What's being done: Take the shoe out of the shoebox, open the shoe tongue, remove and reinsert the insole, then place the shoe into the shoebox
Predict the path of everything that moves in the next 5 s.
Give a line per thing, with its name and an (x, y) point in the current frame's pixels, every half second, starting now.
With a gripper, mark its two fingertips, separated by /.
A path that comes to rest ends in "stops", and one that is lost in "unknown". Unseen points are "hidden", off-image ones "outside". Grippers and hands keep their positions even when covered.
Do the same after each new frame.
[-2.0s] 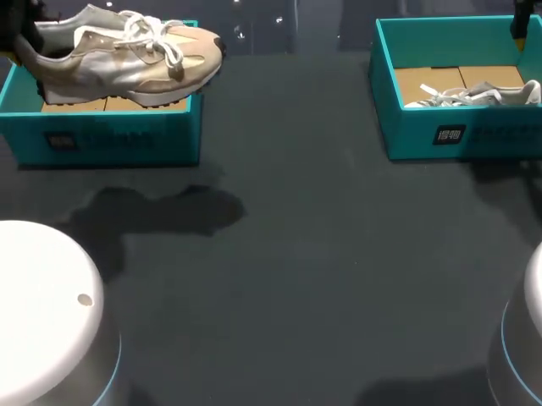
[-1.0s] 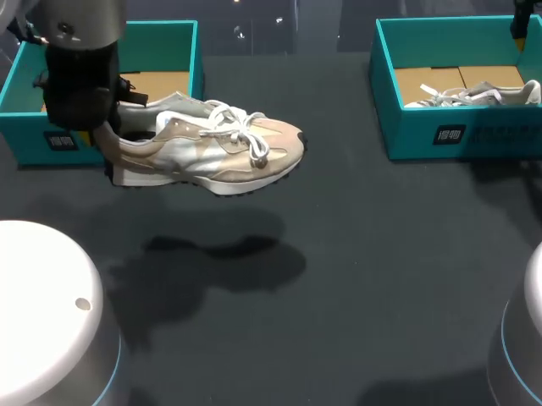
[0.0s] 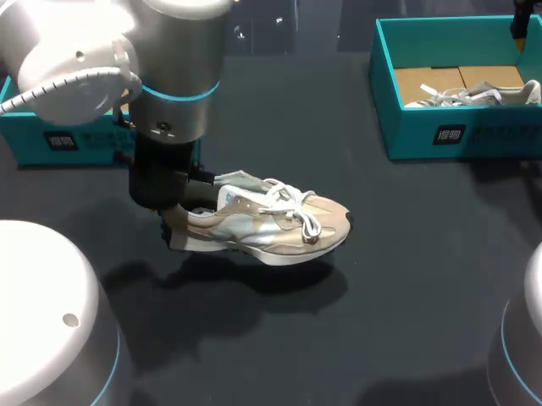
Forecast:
beige sneaker: (256, 220) (280, 239) (297, 242) (309, 252) (312, 255) stops
robot's left gripper: (164, 209)/(155, 207) (191, 229)/(181, 227) (213, 233)/(204, 231) (227, 245)/(219, 244) (234, 246)/(226, 244) (236, 249)/(228, 248) (252, 252)/(220, 246) (254, 223)/(204, 227) (201, 204)/(147, 221) (186, 199)/(134, 220) (159, 189)/(117, 221)

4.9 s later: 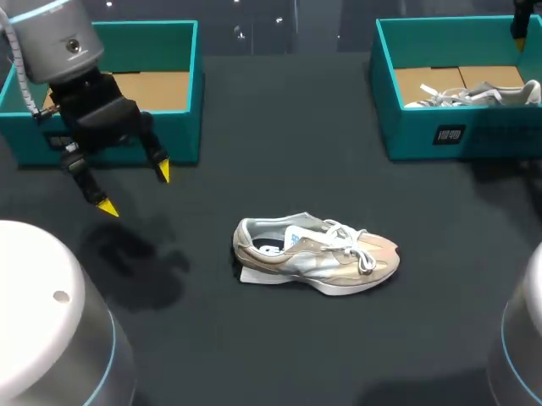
robot's left gripper: (161, 184)/(118, 215) (155, 195)/(125, 234) (147, 215)/(121, 255) (161, 227)/(135, 267) (158, 231)/(135, 271) (166, 237)/(150, 275) (172, 235)/(160, 272) (177, 235)/(167, 271) (193, 233)/(184, 268) (214, 230)/(207, 265) (229, 232)/(223, 267)

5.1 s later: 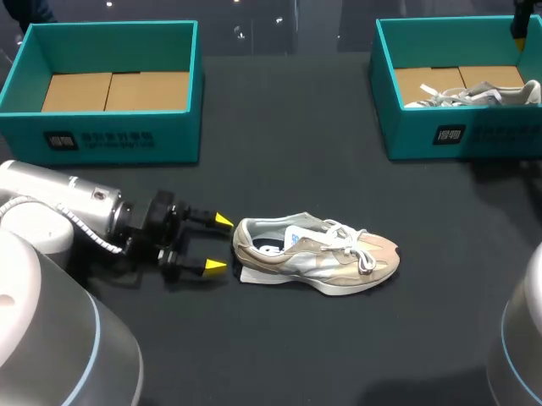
robot's left gripper: (230, 232)/(224, 268) (240, 234)/(235, 269) (248, 233)/(243, 269) (256, 235)/(250, 271) (260, 236)/(255, 272) (264, 239)/(258, 274) stops
robot's right gripper: (521, 51)/outside (521, 51)/outside (521, 51)/outside (521, 51)/outside (521, 51)/outside (521, 51)/outside (521, 51)/outside (521, 51)/outside (510, 51)/outside (459, 68)/(514, 67) (439, 78)/(494, 78)

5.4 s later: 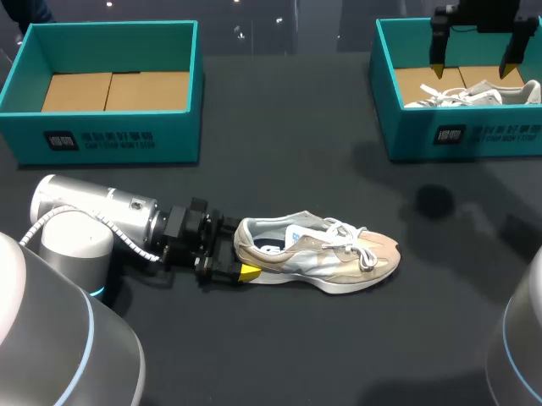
robot's right gripper: (439, 78)/(495, 78) (392, 109)/(449, 110) (343, 161)/(399, 163) (315, 183)/(367, 184) (294, 204)/(345, 202) (283, 225)/(332, 220) (277, 239)/(323, 229) (281, 244)/(325, 232) (285, 249)/(327, 233) (296, 250)/(329, 236) (304, 243)/(330, 232)

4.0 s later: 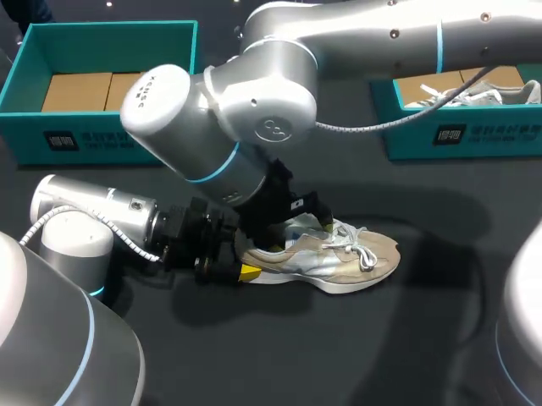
robot's right gripper: (286, 249)/(327, 233) (297, 250)/(329, 236) (304, 243)/(330, 231) (306, 240)/(324, 232) (321, 231)/(323, 231) (350, 225)/(352, 225) (366, 228)/(370, 228) (371, 235)/(389, 235) (368, 217)/(392, 215) (338, 184)/(361, 177) (316, 180)/(316, 180)

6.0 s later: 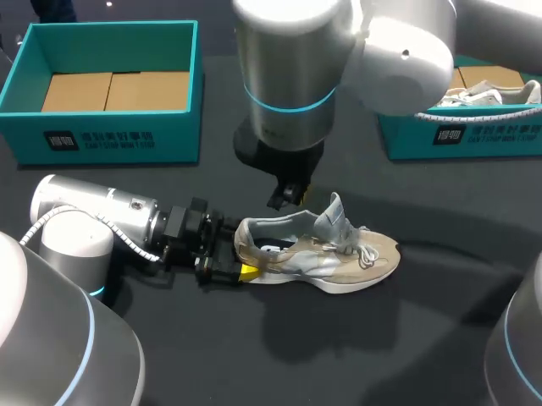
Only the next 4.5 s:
robot's right gripper: (295, 206)/(295, 206) (289, 214)/(289, 214) (271, 228)/(271, 228) (274, 235)/(274, 235) (281, 240)/(281, 240) (297, 241)/(297, 241) (308, 248)/(311, 238) (306, 257)/(310, 242) (302, 263)/(306, 246) (300, 265)/(301, 259)

